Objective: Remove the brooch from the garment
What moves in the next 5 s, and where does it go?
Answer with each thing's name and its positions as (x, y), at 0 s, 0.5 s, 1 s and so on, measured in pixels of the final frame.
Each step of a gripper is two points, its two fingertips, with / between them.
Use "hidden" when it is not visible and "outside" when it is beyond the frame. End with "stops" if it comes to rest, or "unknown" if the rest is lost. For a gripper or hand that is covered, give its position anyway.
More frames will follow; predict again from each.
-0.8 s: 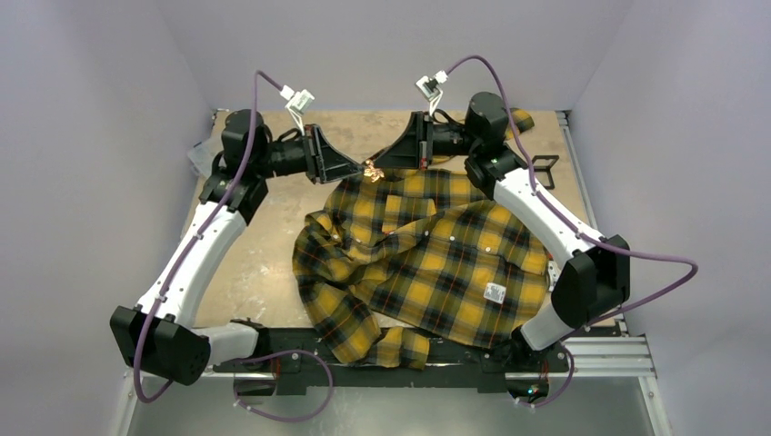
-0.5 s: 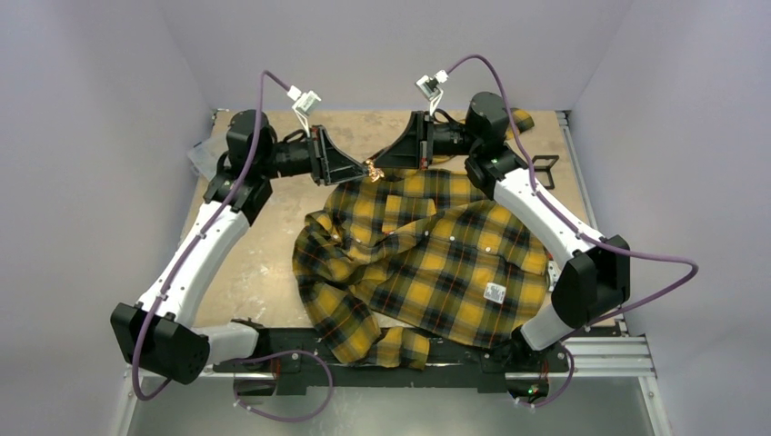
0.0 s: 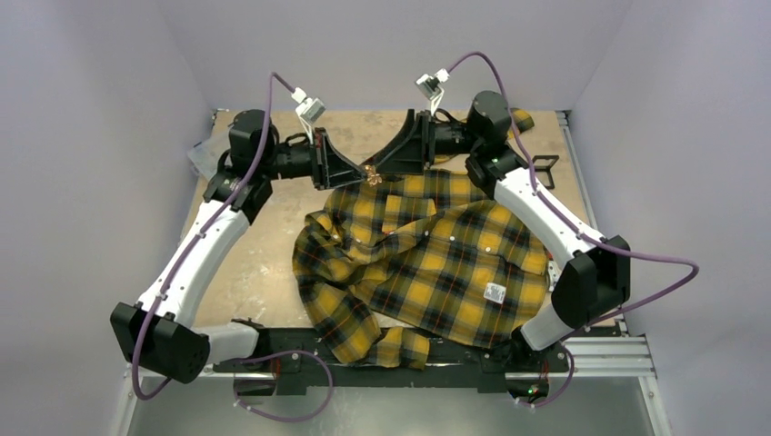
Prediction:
small sparkly brooch: (372, 176) (357, 213) (358, 219) (362, 223) (363, 222) (364, 219) (369, 213) (376, 204) (383, 195) hidden hidden
robot's left gripper: (366, 173)/(367, 174) (346, 216)/(346, 218) (354, 214)/(353, 214) (356, 222)/(356, 223) (358, 219)/(357, 220) (359, 217)/(358, 218) (359, 216)/(359, 217) (359, 216)/(358, 217) (354, 195)/(347, 212) (332, 156)/(340, 186) (335, 155)/(347, 183)
robot's right gripper: (377, 166)/(375, 158) (377, 181)/(381, 154) (369, 228)/(368, 193) (363, 237)/(361, 196) (362, 232)/(361, 200) (361, 229)/(361, 204) (362, 228)/(361, 206) (360, 227)/(360, 209) (372, 214)/(374, 198) (482, 166)/(494, 162) (538, 183)/(551, 181)

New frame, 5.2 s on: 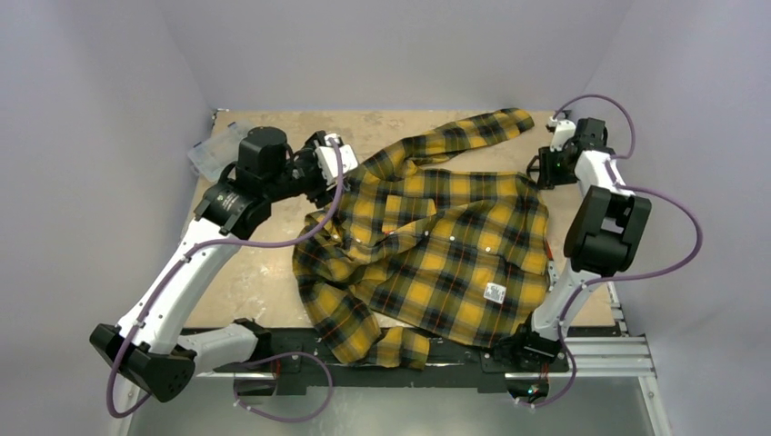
robot's right gripper: (540, 184)/(552, 183) (537, 189)/(549, 186) (499, 202)/(509, 196) (512, 185)/(523, 181) (532, 177)/(544, 175) (537, 176)/(549, 174) (535, 180)/(548, 178) (536, 177)/(548, 175) (533, 177)/(550, 175) (530, 175)/(556, 171) (535, 160)/(568, 154)

